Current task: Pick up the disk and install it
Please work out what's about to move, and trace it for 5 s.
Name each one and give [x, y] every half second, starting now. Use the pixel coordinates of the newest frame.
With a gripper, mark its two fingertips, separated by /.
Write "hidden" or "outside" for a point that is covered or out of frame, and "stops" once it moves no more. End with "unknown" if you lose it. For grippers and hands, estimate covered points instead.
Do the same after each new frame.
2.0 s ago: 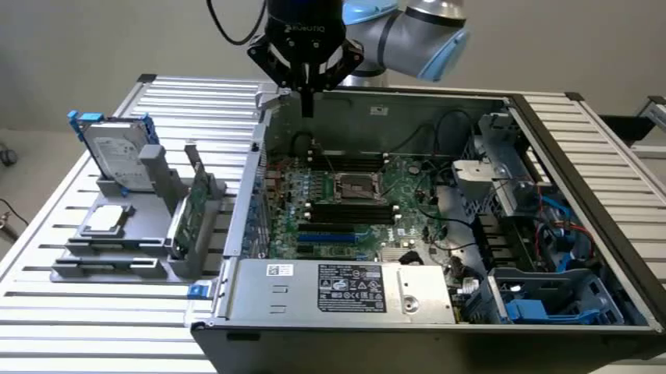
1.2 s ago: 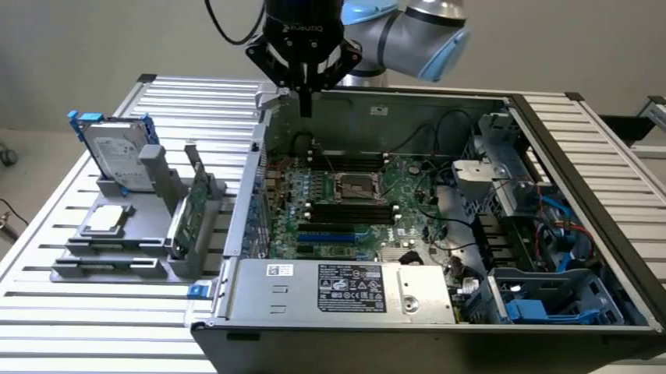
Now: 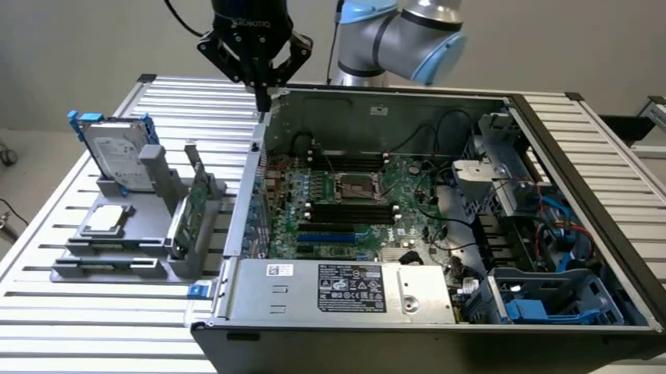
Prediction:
gripper: [267, 114]/[266, 114] [251, 112]/[250, 112] [235, 111]/[235, 111] [220, 109]/[219, 109] [205, 107]/[204, 107] [190, 105]/[189, 105] [174, 105]/[173, 105] [158, 105]/[157, 105] [142, 104]/[141, 104] [126, 104]/[125, 104] [111, 103]/[111, 103]

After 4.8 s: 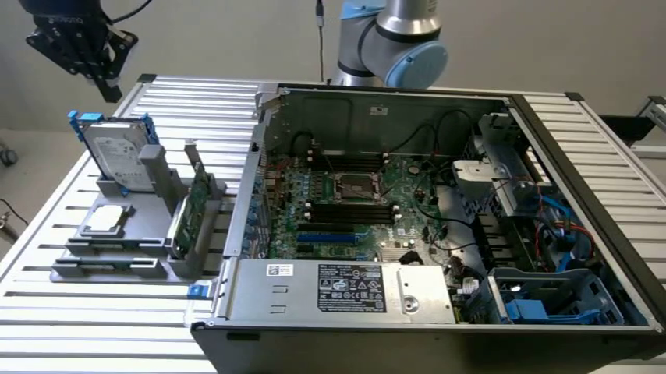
gripper: [117, 104]/[116, 104] [103, 103]/[102, 103] [95, 102]/[94, 102] stops

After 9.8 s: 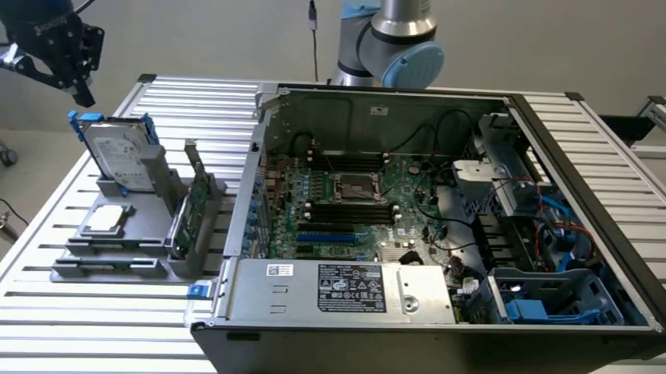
gripper: [90, 108]/[89, 108] [90, 108]/[90, 109] [90, 109]/[90, 109] [90, 108]/[90, 109] [90, 108]/[90, 108] [91, 106]/[88, 110] [93, 103]/[83, 115] [94, 106]/[84, 119] [96, 108]/[86, 123] [99, 111]/[87, 127] [101, 115]/[90, 132]

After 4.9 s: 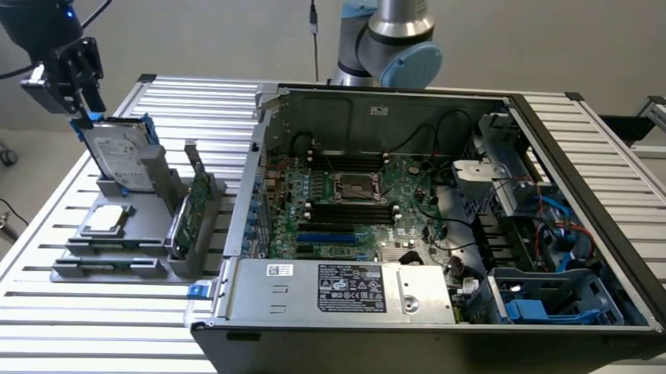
gripper: [101, 115]/[90, 131] [103, 119]/[92, 136] [104, 123]/[94, 139] [105, 125]/[95, 142] [107, 128]/[97, 145] [107, 131]/[97, 147] [109, 133]/[99, 150] stops

